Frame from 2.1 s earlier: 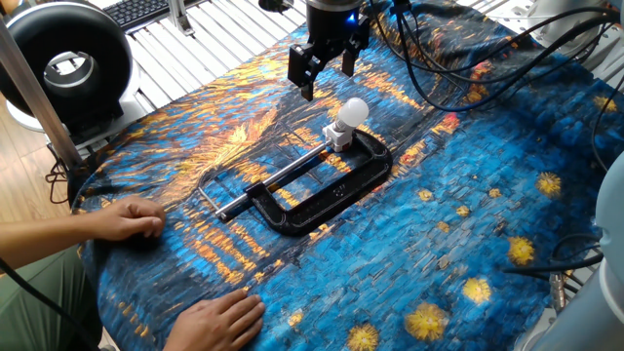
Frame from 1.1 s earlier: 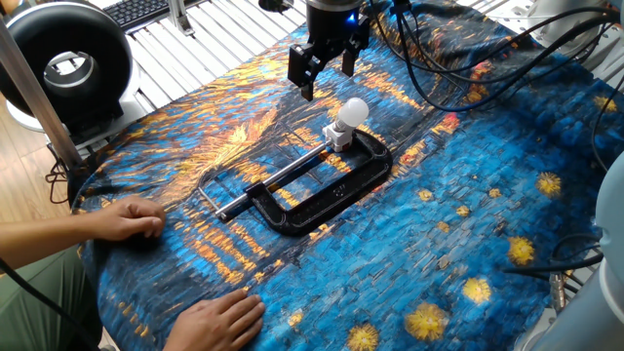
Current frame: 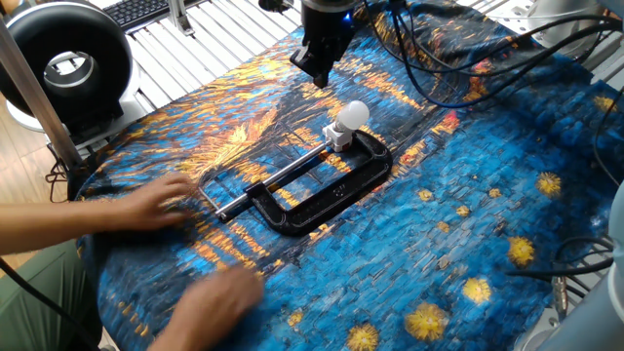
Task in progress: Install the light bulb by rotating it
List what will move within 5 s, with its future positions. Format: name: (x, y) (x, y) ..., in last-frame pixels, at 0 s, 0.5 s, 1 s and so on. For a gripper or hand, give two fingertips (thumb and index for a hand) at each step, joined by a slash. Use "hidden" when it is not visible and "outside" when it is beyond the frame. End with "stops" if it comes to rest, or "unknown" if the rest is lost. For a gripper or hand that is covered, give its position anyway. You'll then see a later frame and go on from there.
white light bulb: (351, 118) (351, 118) (342, 121) (330, 127) (322, 132) (319, 133) (317, 133) stops
black C-clamp: (306, 184) (306, 184) (299, 189) (288, 195) (280, 200) (275, 201) stops
white bulb socket: (337, 137) (337, 137) (330, 140) (319, 146) (311, 150) (307, 152) stops
hand on the left: (185, 216)/(197, 191) (213, 221)/(216, 202) (212, 227)/(215, 208) (204, 231)/(208, 213) (203, 229)/(202, 216) (201, 229)/(200, 217) (199, 229)/(199, 218) (198, 227)/(197, 217) stops
hand on the right: (206, 280)/(239, 265) (248, 226)/(275, 213) (248, 220)/(274, 208) (235, 227)/(264, 215) (226, 233)/(255, 221) (222, 234)/(251, 223) (220, 235)/(248, 223) stops
gripper: (318, 86)/(319, 86) (319, 86)/(320, 86) (320, 91)/(320, 91) (316, 94)/(316, 94) (314, 92)/(314, 92) (310, 86)/(312, 85) (307, 84)/(310, 82) (302, 88)/(313, 80) (299, 90)/(311, 80) (288, 86)/(299, 77) (279, 82)/(295, 69)

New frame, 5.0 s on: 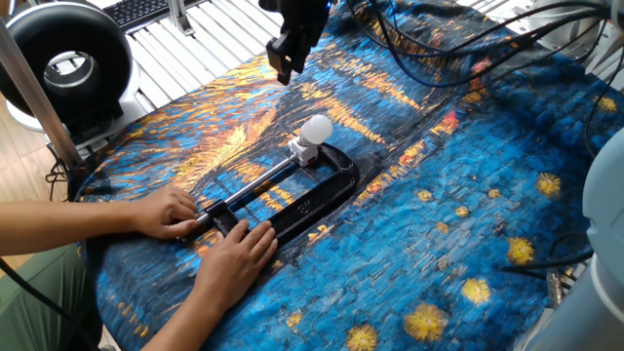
white light bulb: (314, 132) (312, 130) (310, 129) (304, 125) (296, 120) (293, 118) (293, 118) (292, 118) (290, 117) stops
black C-clamp: (271, 200) (270, 199) (268, 197) (264, 194) (259, 191) (256, 189) (256, 188) (255, 188) (254, 188) stops
white bulb socket: (303, 151) (301, 149) (299, 148) (293, 144) (286, 140) (283, 138) (283, 138) (282, 138) (280, 137) stops
hand on the left: (196, 224)/(196, 215) (196, 223)/(195, 215) (197, 222)/(194, 215) (193, 220)/(190, 212) (187, 218)/(184, 209) (185, 216)/(182, 207) (184, 216)/(181, 207) stops
hand on the right: (218, 234)/(245, 221) (218, 234)/(243, 220) (217, 233)/(242, 218) (216, 235)/(239, 216) (213, 238)/(235, 214) (212, 239)/(232, 214) stops
gripper: (281, 83)/(296, 71) (283, 79)/(298, 66) (284, 77)/(299, 63) (282, 77)/(298, 63) (278, 76)/(294, 63) (286, 75)/(302, 61) (293, 84)/(308, 70) (287, 93)/(303, 78) (284, 99)/(299, 83) (282, 102)/(296, 86) (279, 105)/(293, 89)

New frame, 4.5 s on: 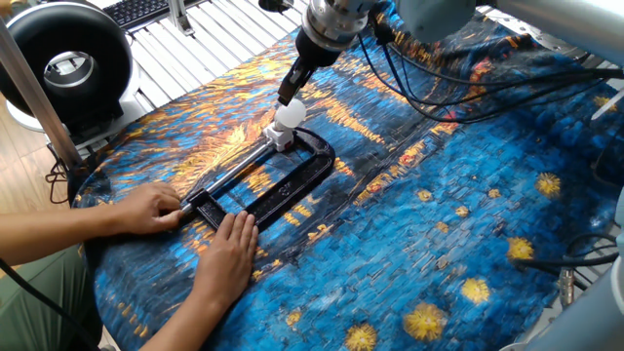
white light bulb: (289, 116) (286, 115) (283, 113) (282, 113) (282, 112) (280, 111) (277, 109) (275, 108) (274, 107) (271, 103) (267, 94)
black C-clamp: (253, 187) (251, 185) (249, 183) (248, 182) (248, 182) (247, 181) (245, 180) stops
white bulb socket: (279, 137) (277, 135) (274, 133) (273, 132) (273, 132) (271, 131) (268, 129) stops
hand on the right: (212, 239)/(230, 214) (210, 237)/(228, 212) (208, 235)/(227, 210) (207, 235)/(226, 209) (207, 234)/(225, 209) (206, 234)/(225, 208) (206, 233)/(223, 206) (206, 232)/(222, 206) (206, 232)/(223, 207) (205, 234)/(222, 209) (204, 236)/(217, 211)
gripper: (282, 103)/(296, 86) (279, 105)/(293, 89) (282, 110)/(295, 93) (280, 112)/(293, 95) (278, 111)/(290, 94) (276, 111)/(288, 94) (275, 111)/(286, 96) (276, 106)/(282, 98) (276, 97)/(276, 96) (270, 90)/(270, 90) (265, 85)/(266, 85)

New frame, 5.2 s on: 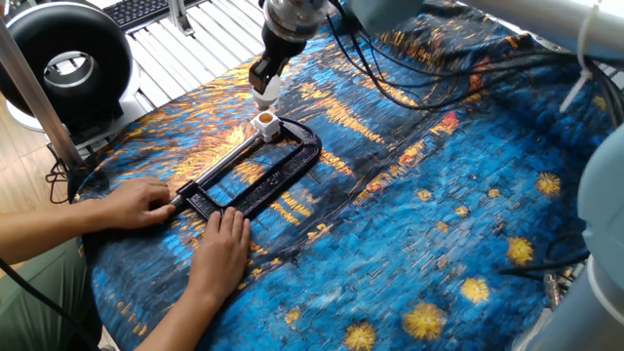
white light bulb: (266, 93) (277, 93) (284, 94) (287, 97) (286, 100) (284, 105) (280, 107) (276, 103) (281, 104) (287, 108) (292, 112)
black C-clamp: (242, 178) (252, 183) (262, 187) (267, 190) stops
white bulb socket: (265, 126) (278, 132) (290, 138) (295, 140) (293, 139) (293, 139) (293, 139) (293, 139) (293, 139) (294, 141) (297, 144)
hand on the left: (175, 208)/(171, 200) (183, 210)/(179, 202) (191, 214)/(187, 205) (195, 216)/(191, 207) stops
hand on the right: (204, 236)/(216, 212) (206, 237)/(222, 219) (210, 237)/(229, 223) (214, 237)/(232, 225) stops
gripper: (266, 85)/(266, 84) (272, 85)/(272, 85) (284, 86)/(284, 85) (285, 87)/(285, 87) (285, 92)/(286, 92) (288, 98)/(289, 97) (280, 100)/(280, 99) (274, 98)/(274, 98) (281, 99)/(281, 99) (290, 104)/(289, 104) (295, 107)/(295, 107)

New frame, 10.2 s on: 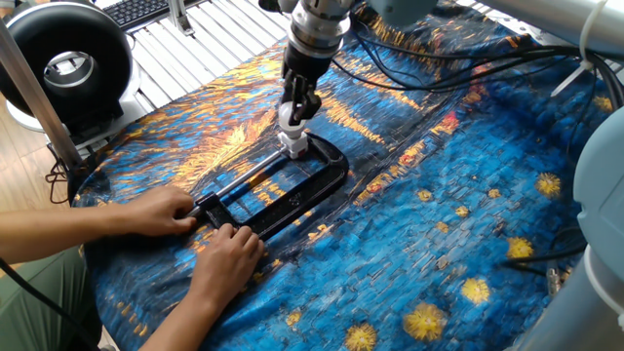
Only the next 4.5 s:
gripper: (288, 113)/(288, 113) (282, 109)/(282, 108) (277, 105)/(277, 105) (281, 106)/(281, 106) (294, 106)/(294, 106) (302, 107)/(302, 107) (297, 106)/(297, 106) (298, 108)/(298, 108) (299, 109)/(300, 108) (292, 110)/(292, 109)

